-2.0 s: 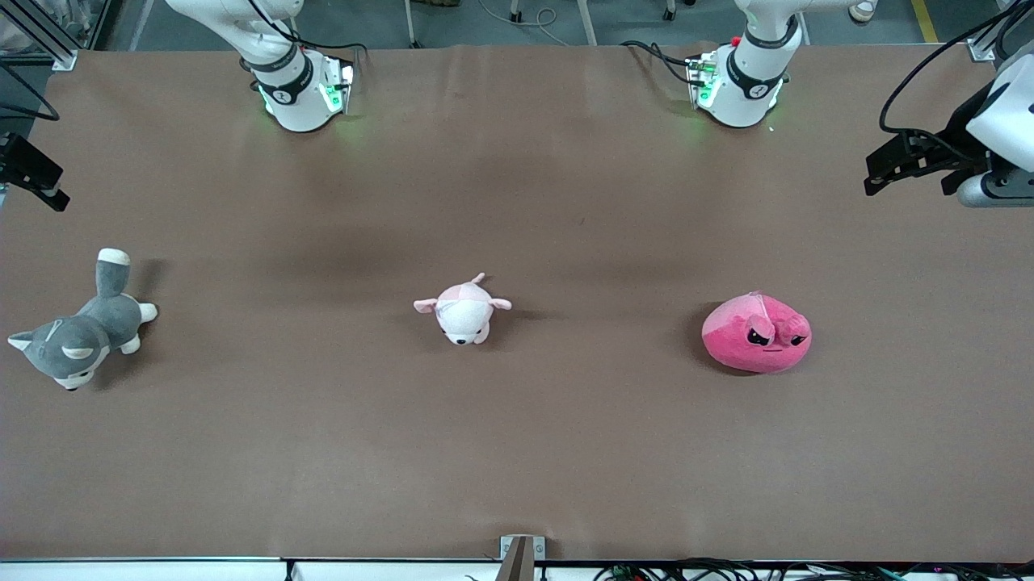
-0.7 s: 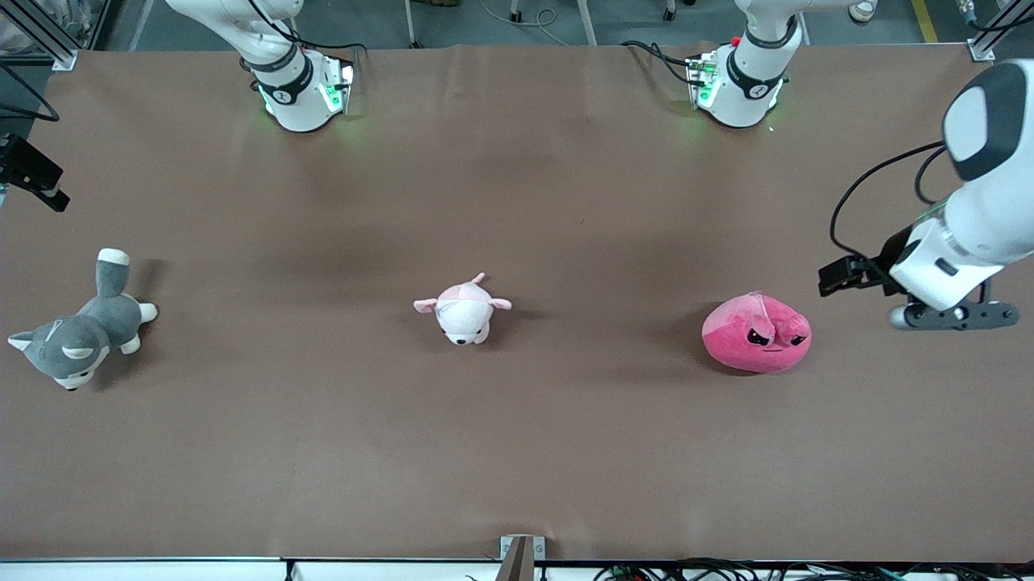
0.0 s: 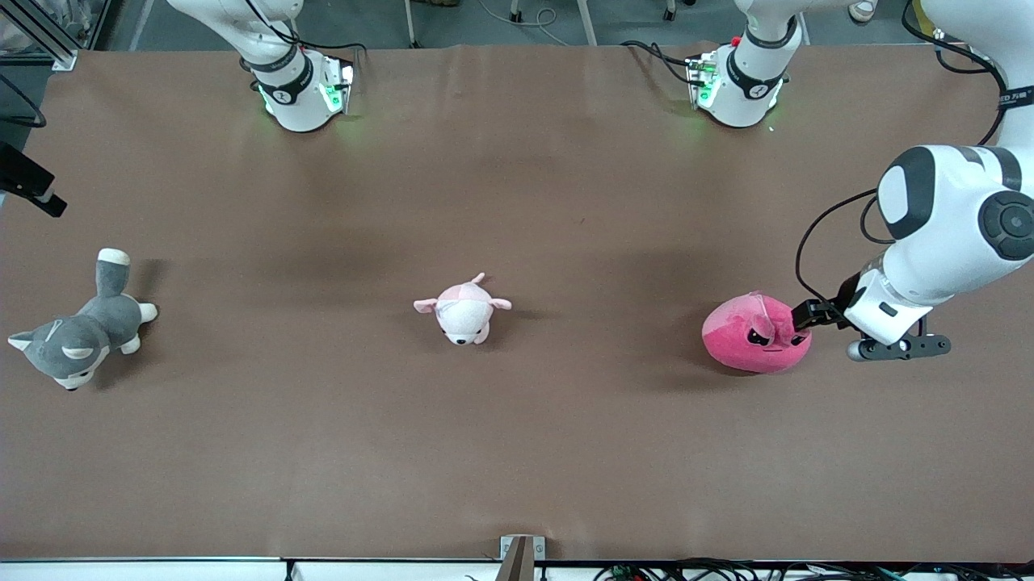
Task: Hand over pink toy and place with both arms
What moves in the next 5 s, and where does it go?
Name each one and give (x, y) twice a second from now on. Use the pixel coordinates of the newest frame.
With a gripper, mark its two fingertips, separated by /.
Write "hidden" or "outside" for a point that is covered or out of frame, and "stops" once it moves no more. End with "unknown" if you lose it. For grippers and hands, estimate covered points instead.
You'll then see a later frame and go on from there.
round bright pink plush toy: (756, 332) (756, 333) (749, 341) (741, 349) (690, 330) (612, 295) (542, 260) (477, 225) (430, 232) (416, 228) (413, 226)
robot's left gripper: (799, 327)/(840, 324) (789, 329)/(821, 326) (798, 328)/(804, 328) (783, 333)/(788, 333) (703, 315)/(708, 314) (633, 265)/(638, 264) (548, 216)/(553, 215) (476, 190)/(480, 189) (431, 191)/(435, 189) (415, 190)/(419, 188) (411, 192)/(416, 190)
robot's right gripper: outside/(61, 212) outside/(62, 214) (16, 219)/(84, 220) (14, 213)/(84, 214) (17, 210)/(87, 211) (47, 209)/(114, 208) (90, 201)/(148, 192) (200, 214)/(229, 201) (281, 214)/(306, 196) (330, 219)/(356, 200) (344, 223)/(370, 205)

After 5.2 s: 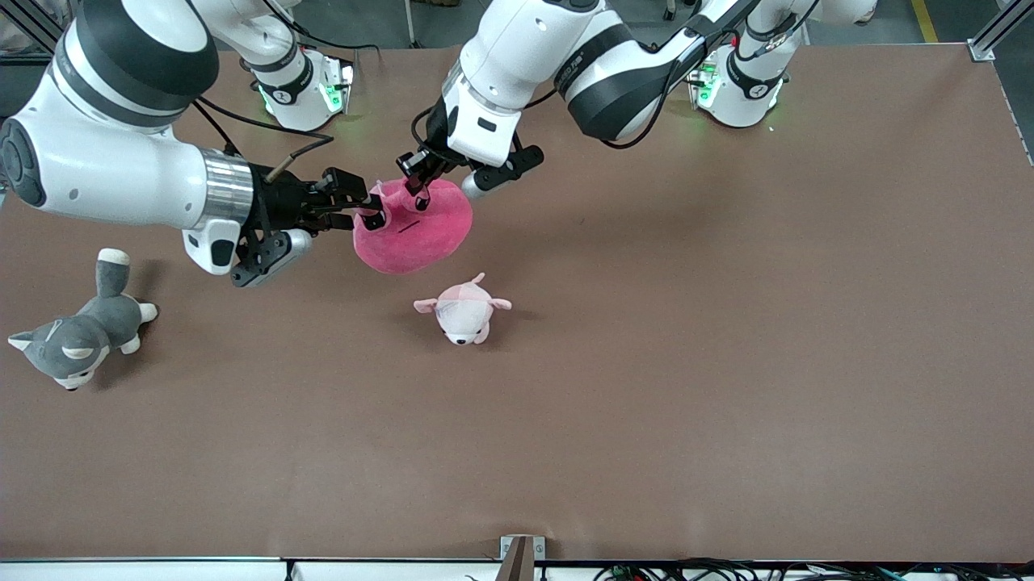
round bright pink plush toy: (412, 226) (412, 226) (407, 230) (395, 239) (385, 247) (371, 251) (258, 291) (242, 309) (253, 318) (263, 317) (267, 315)
robot's left gripper: (410, 190)/(414, 188) (409, 189)/(413, 188) (409, 189)/(413, 188) (410, 191)/(414, 189) (403, 197)/(431, 184) (469, 219)/(515, 193) (607, 254)/(657, 222) (697, 252)/(754, 222) (772, 238)/(839, 218) (837, 216)/(910, 210) (858, 198)/(929, 196)
robot's right gripper: (354, 221)/(380, 202) (358, 221)/(385, 203) (365, 218)/(390, 201) (376, 213)/(382, 209) (375, 214)/(379, 210) (348, 226)/(352, 223) (230, 271)/(235, 270) (204, 299)/(208, 299) (220, 309)/(223, 308) (224, 310)/(227, 310) (233, 308)/(235, 307)

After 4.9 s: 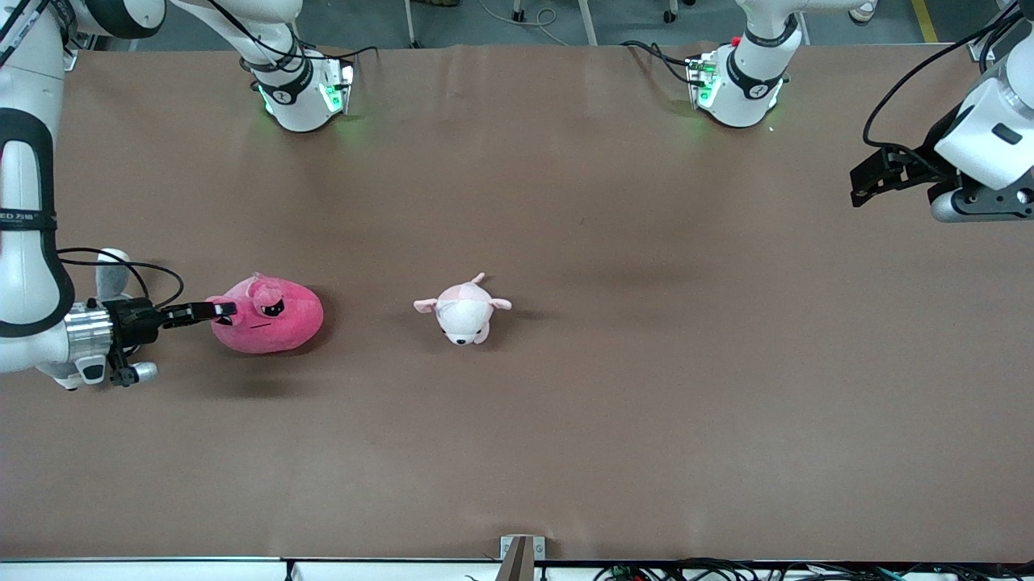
robot's left gripper: (857, 200)/(928, 198) (873, 185)/(942, 184) (861, 175)/(931, 176) (855, 176)/(924, 177) (849, 180)/(918, 180) (851, 180)/(919, 174) stops
robot's right gripper: (232, 308)/(234, 307) (237, 309)/(239, 308) (241, 310)/(244, 309) (223, 318)/(240, 310) (175, 322)/(199, 313) (87, 286)/(129, 278) (48, 248)/(111, 246) outside/(63, 248) outside/(59, 234) outside/(59, 232) (7, 220)/(76, 222)

